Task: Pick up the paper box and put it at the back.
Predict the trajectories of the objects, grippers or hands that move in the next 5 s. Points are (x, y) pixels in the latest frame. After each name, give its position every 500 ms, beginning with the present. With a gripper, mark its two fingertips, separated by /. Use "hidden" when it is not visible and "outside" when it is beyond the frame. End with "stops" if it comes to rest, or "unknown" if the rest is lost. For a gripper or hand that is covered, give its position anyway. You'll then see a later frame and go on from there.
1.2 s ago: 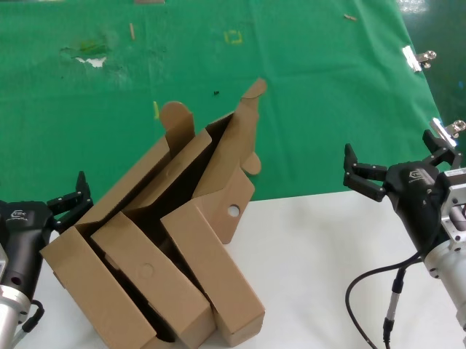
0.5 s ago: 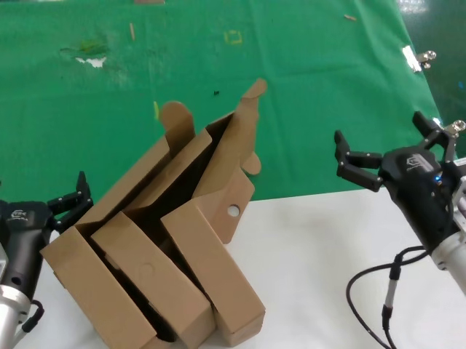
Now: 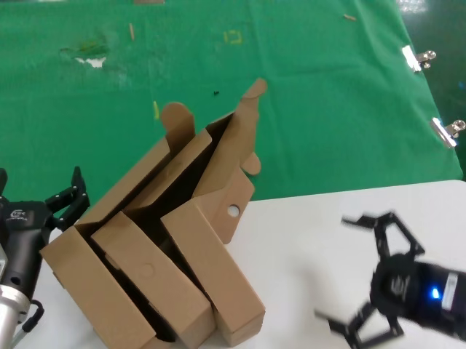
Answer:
brown cardboard box with lid hole: (221, 225) (221, 225) (221, 225) (221, 226) (237, 224) (304, 196) (382, 139) (401, 88) (355, 84) (338, 108) (313, 97)
robot's left gripper: outside/(73, 174) (13, 171)/(63, 170) (30, 167)/(49, 167) (36, 166)/(43, 166) stops
robot's right gripper: (314, 306)/(343, 220) outside/(294, 284) outside/(259, 295) outside/(241, 317) outside/(242, 338) (274, 329)/(274, 323) (362, 257)/(362, 252) (373, 188)/(374, 184) (353, 158)/(353, 154) (339, 182)/(339, 178) (323, 174)/(323, 171)

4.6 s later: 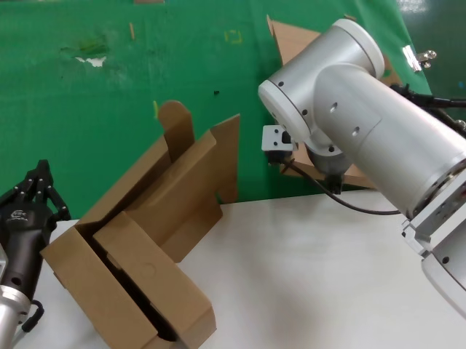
brown cardboard box with lid hole: (333, 108) (307, 95) (319, 100) (328, 106) (327, 113) (325, 121) stops
robot's left gripper: (37, 166)/(42, 166) (37, 166)/(42, 166) (37, 166)/(42, 166) (37, 166)/(42, 166) (37, 166)/(42, 166) (37, 166)/(42, 166) (37, 166)/(42, 166) (29, 167)/(49, 167) (18, 169)/(59, 169) outside/(73, 174) outside/(78, 176)
robot's right gripper: (335, 181)/(335, 178) (321, 173)/(321, 170) (327, 181)/(327, 178) (334, 185)/(334, 181) (329, 190)/(329, 175) (291, 179)/(297, 136) (324, 136)/(356, 70) (251, 194)/(276, 121) (173, 218)/(201, 143) (148, 185)/(193, 115) (211, 136)/(275, 90)

